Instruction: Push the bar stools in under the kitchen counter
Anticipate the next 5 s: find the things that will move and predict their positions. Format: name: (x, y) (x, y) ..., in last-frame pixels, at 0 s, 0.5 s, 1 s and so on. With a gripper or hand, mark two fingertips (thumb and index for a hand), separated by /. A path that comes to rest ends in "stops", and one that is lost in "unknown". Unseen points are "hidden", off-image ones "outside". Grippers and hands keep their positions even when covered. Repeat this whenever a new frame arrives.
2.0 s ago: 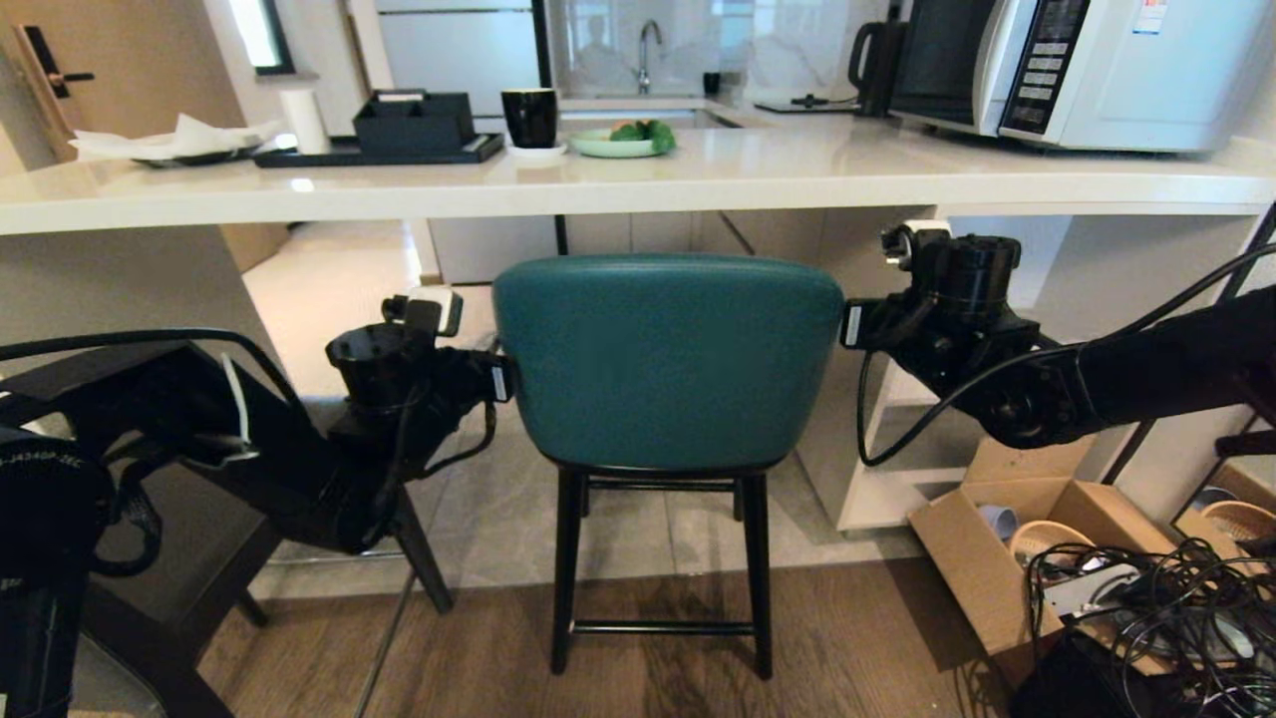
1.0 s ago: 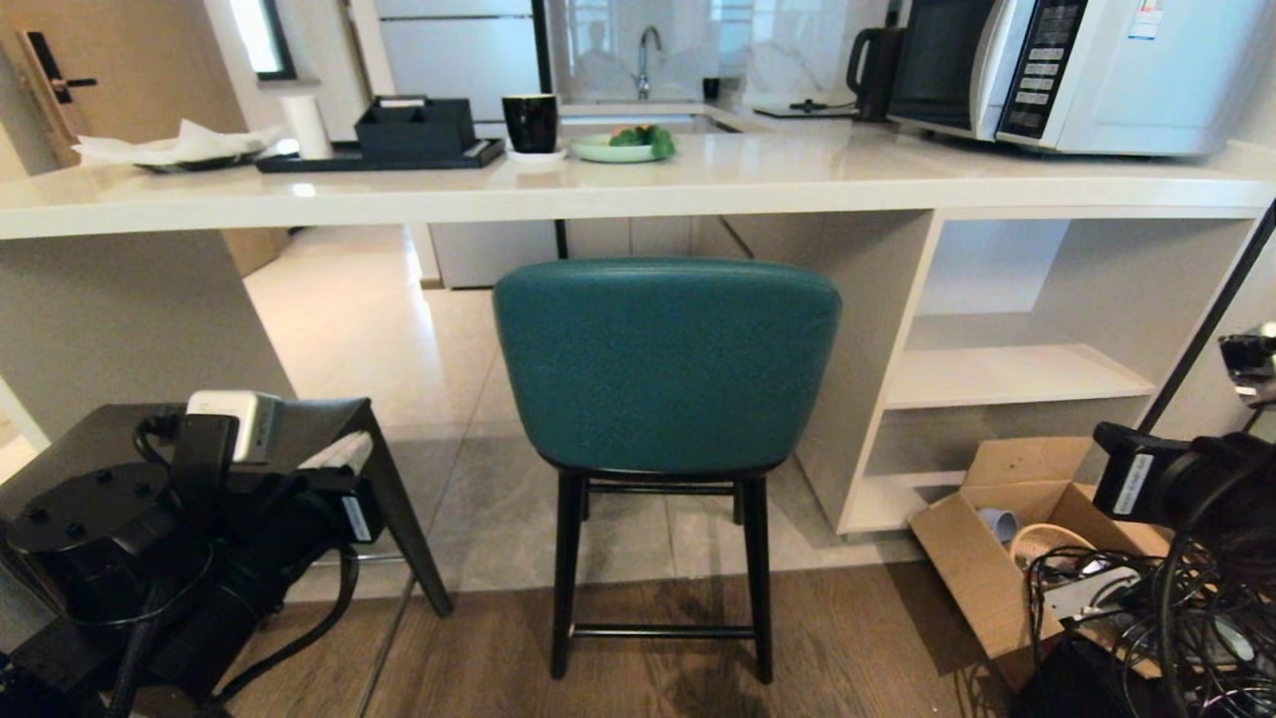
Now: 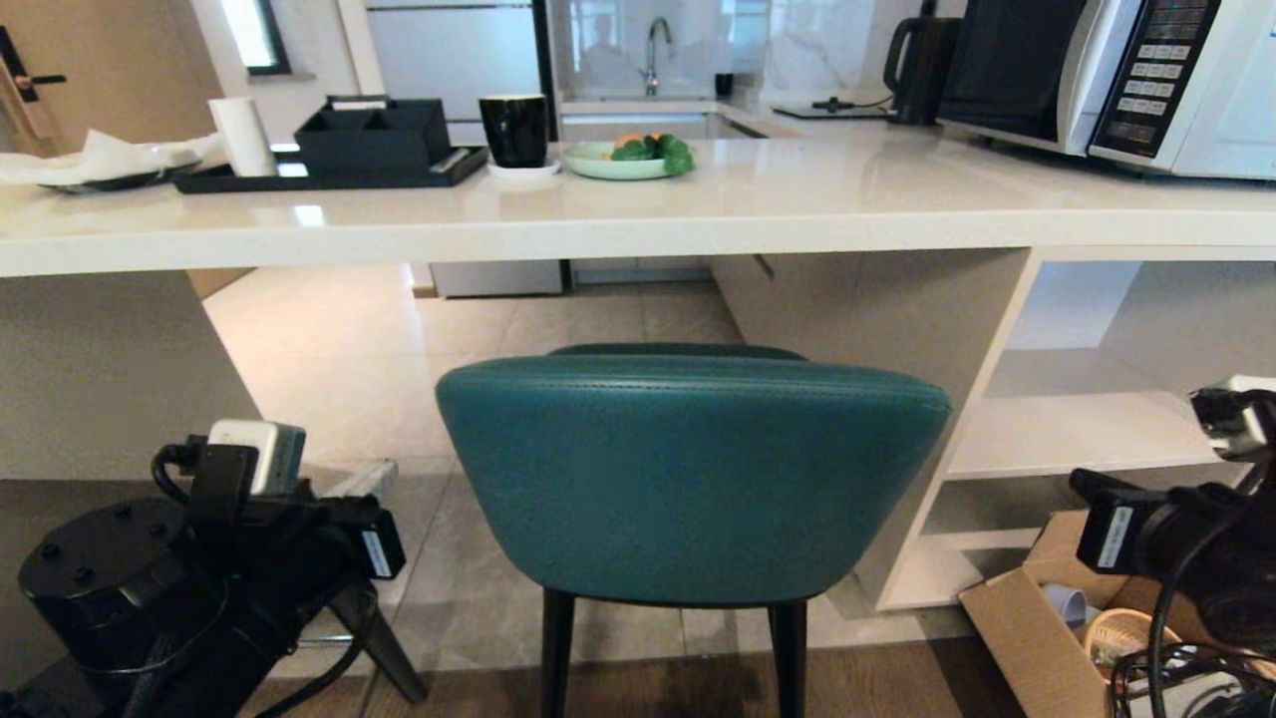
teal bar stool: (688, 534) (688, 534) (688, 534) (675, 508) (680, 491) (690, 477) (700, 463) stops
robot's left gripper: (394, 454)/(397, 454) (433, 493)/(436, 493) (457, 436)/(460, 436) (476, 404)/(479, 404) (519, 384)/(521, 384) (530, 383)/(533, 384) (501, 376)/(503, 376) (414, 351)/(417, 350) (176, 343)/(180, 343) outside outside
robot's right gripper: (1068, 461)/(1070, 461) (1012, 454)/(1015, 454) (922, 433)/(924, 433) (871, 426)/(872, 426) (886, 395)/(887, 395) (888, 385)/(889, 385) (903, 378)/(905, 378) (1018, 329)/(1020, 329) outside outside outside

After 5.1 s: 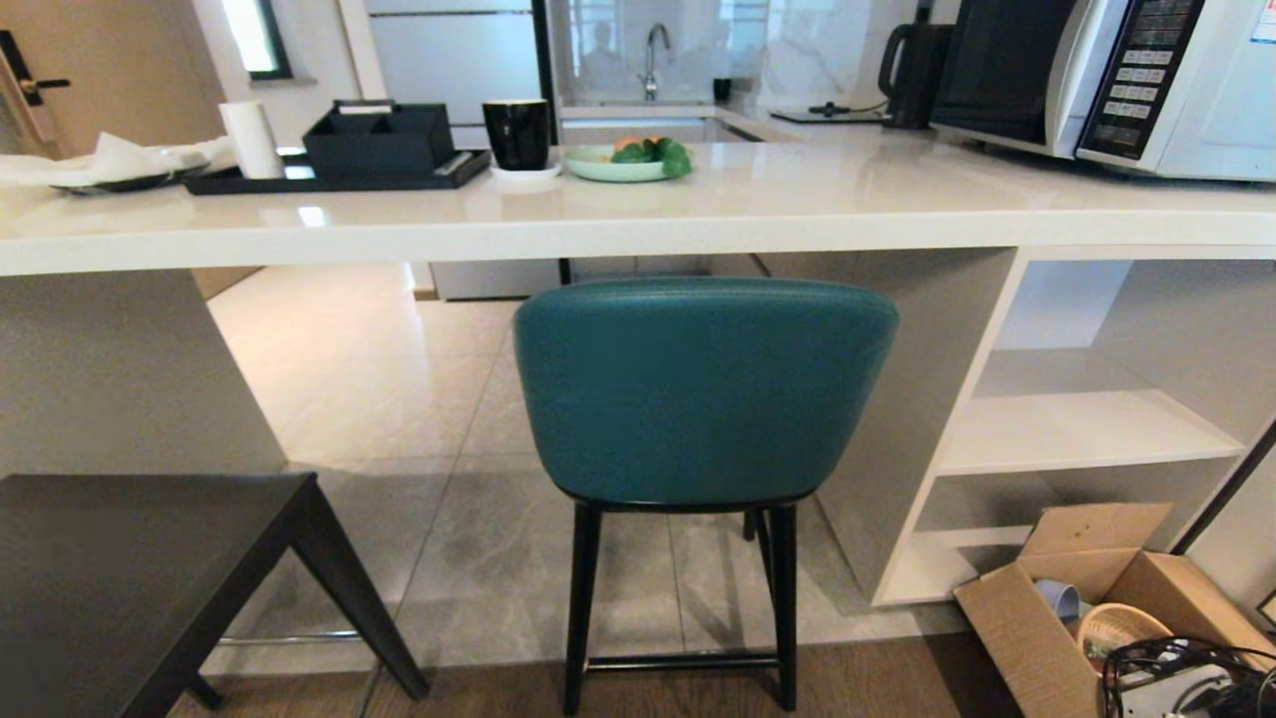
teal bar stool: (702, 461) (702, 461) (702, 461) (702, 461) (702, 461) (691, 425) (683, 398) (675, 372) (678, 353) (717, 352) (773, 350)
gray bar stool: (151, 602) (151, 602) (151, 602) (151, 602) (151, 602) (168, 580) (180, 561) (191, 542) (204, 529) (226, 528) (262, 526)

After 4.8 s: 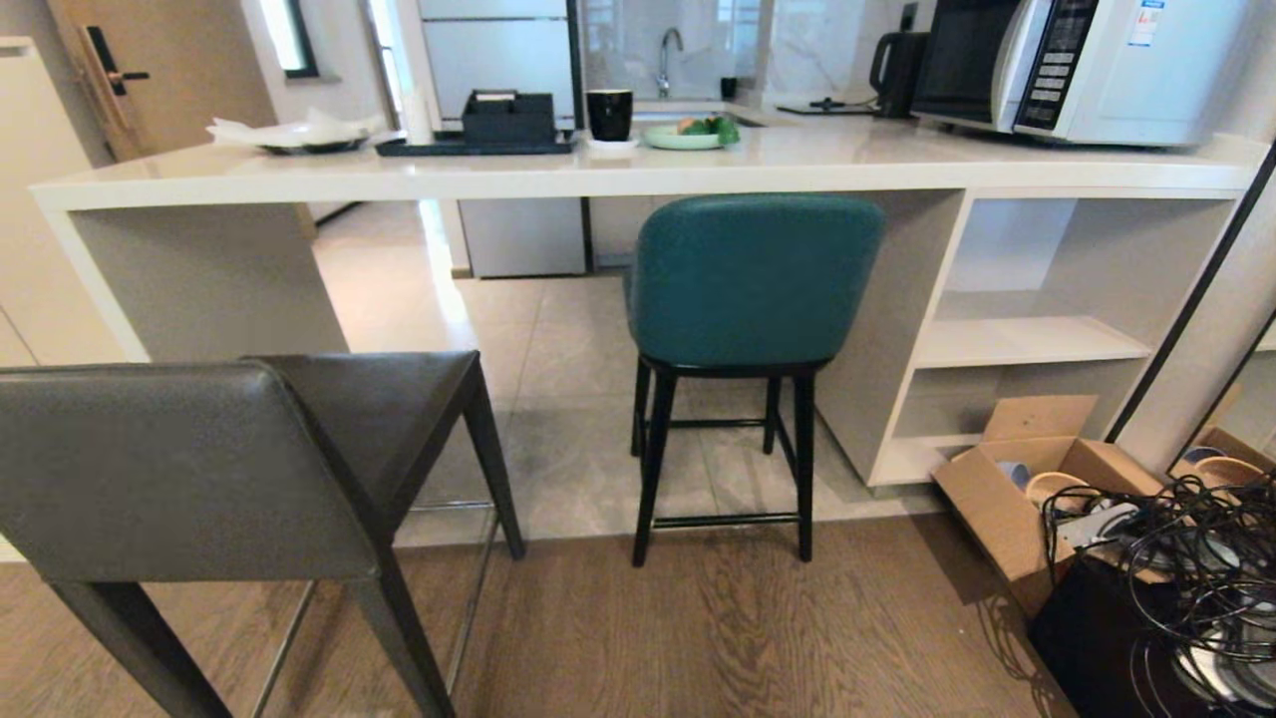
teal bar stool: (752, 351) (804, 349) (856, 347) (908, 345) (956, 345) (1004, 345) (1011, 343) (1011, 343) (1039, 359) (1066, 373) (1071, 375)
gray bar stool: (245, 527) (286, 525) (359, 524) (434, 523) (540, 523) (647, 520) (658, 519) (658, 519) (662, 548) (666, 579) (666, 584)

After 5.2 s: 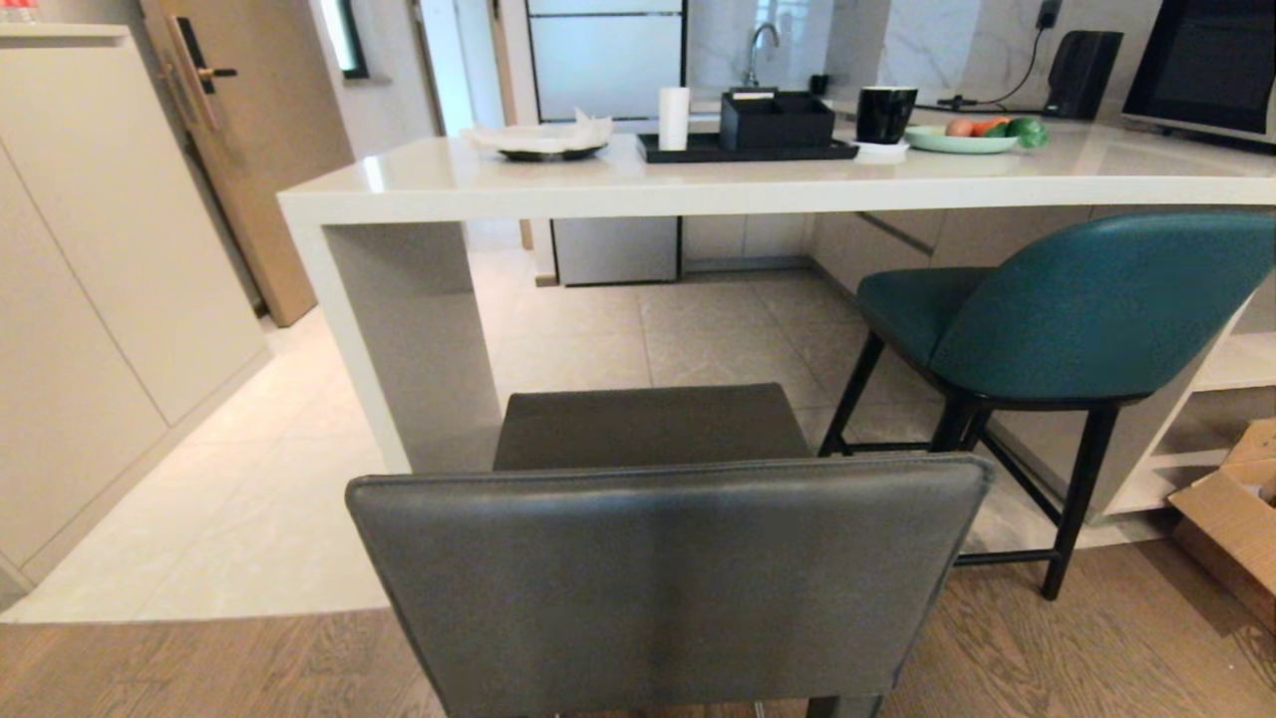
gray bar stool: (666, 584) (666, 584) (666, 584) (666, 584) (660, 577) (655, 568) (647, 553) (654, 536) (661, 522) (664, 522) (667, 532)
robot's left gripper: outside (165, 526)/(169, 526) (322, 515)/(325, 516) (406, 504)/(409, 505) (430, 531)/(433, 532) (452, 554)/(455, 555) (463, 551)/(465, 552) (474, 521)/(477, 522) (486, 491)/(489, 492) (473, 511)/(476, 512) (462, 521)/(464, 522)
robot's right gripper: outside (1222, 536)/(1224, 536) (1018, 472)/(1020, 472) (956, 494)/(958, 494) (925, 484)/(927, 484) (895, 485)/(897, 485) (860, 437)/(862, 436) (857, 444)/(859, 444) (863, 455)/(865, 455) (900, 442)/(902, 442) (883, 435)/(884, 435)

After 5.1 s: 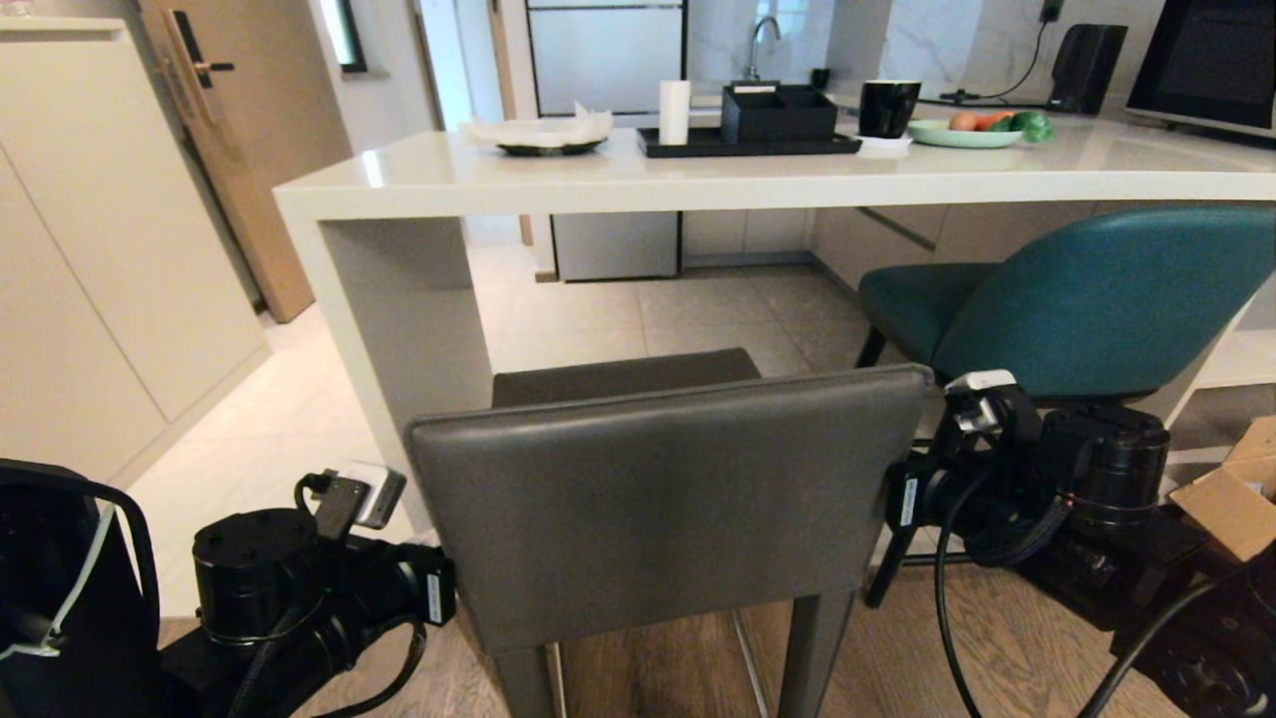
teal bar stool: (1071, 375) (1071, 375) (1071, 375) (1071, 375) (1071, 375) (1071, 375) (1071, 375) (1072, 377) (1090, 407) (1106, 437) (1114, 466)
gray bar stool: (668, 534) (694, 526) (705, 520) (695, 513) (688, 506) stops
person's hand: outside outside outside outside outside (55, 66)/(76, 84) (167, 39)/(181, 54) (261, 26)/(271, 40) (235, 123)/(243, 137) (213, 199)/(221, 213) outside
robot's left gripper: (463, 515)/(466, 516) (505, 495)/(508, 495) (524, 489)/(526, 490) (503, 437)/(506, 438) (493, 453)/(496, 454) (490, 450)/(492, 451) (488, 448)/(490, 449) (498, 438)/(500, 439) (503, 442)/(506, 443) stops
robot's right gripper: (875, 437)/(877, 437) (866, 432)/(868, 431) (870, 435)/(872, 435) (863, 446)/(864, 446) (851, 424)/(853, 423) stops

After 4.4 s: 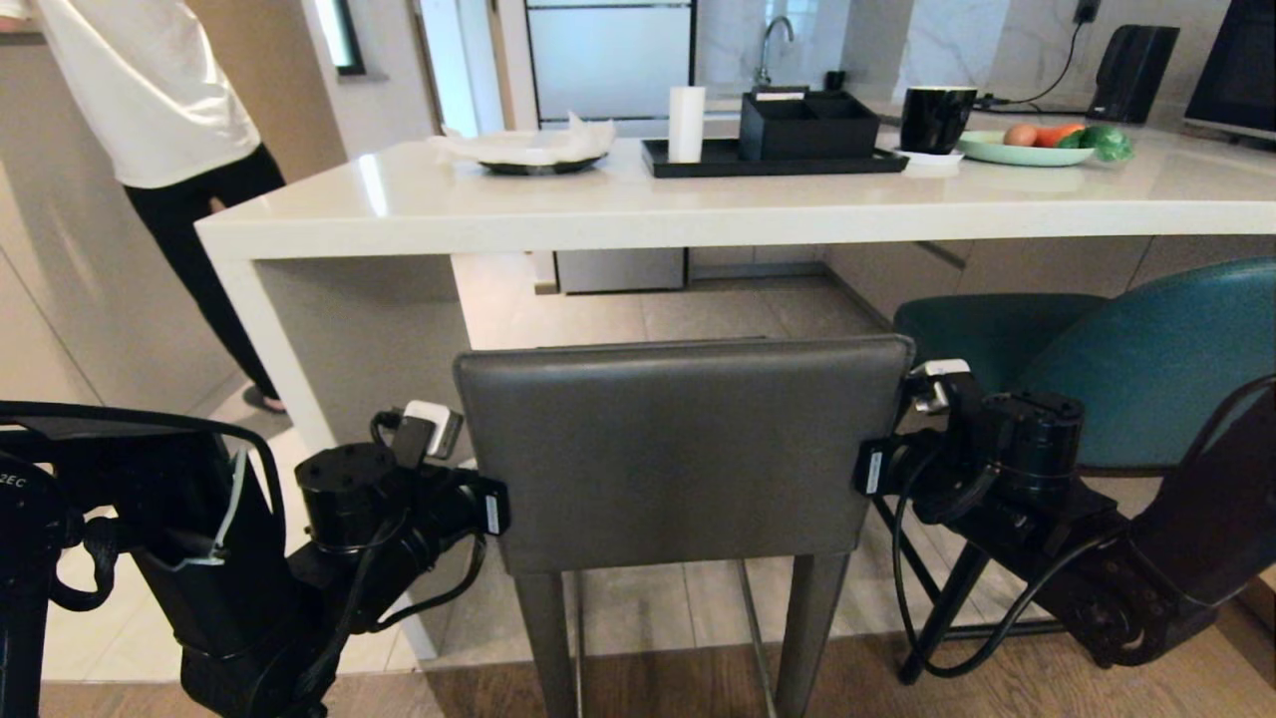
teal bar stool: (1105, 431) (1113, 460) (1121, 489) (1126, 509) (1126, 509) (1126, 509) (1126, 509) (1126, 509) (1125, 509) (1115, 510) (1106, 512)
gray bar stool: (682, 505) (680, 504) (679, 503) (678, 503) (678, 503) (678, 503) (678, 503) (678, 503) (674, 503) (647, 503) (620, 503)
robot's left gripper: (504, 443)/(506, 443) (503, 447)/(505, 447) (498, 464)/(501, 465) (458, 495)/(461, 495) (360, 488)/(363, 489) (174, 458)/(178, 458) outside outside outside stops
robot's right gripper: (852, 419)/(854, 419) (852, 422)/(853, 421) (851, 428)/(853, 428) (890, 440)/(892, 440) (1059, 417)/(1061, 417) outside outside outside outside stops

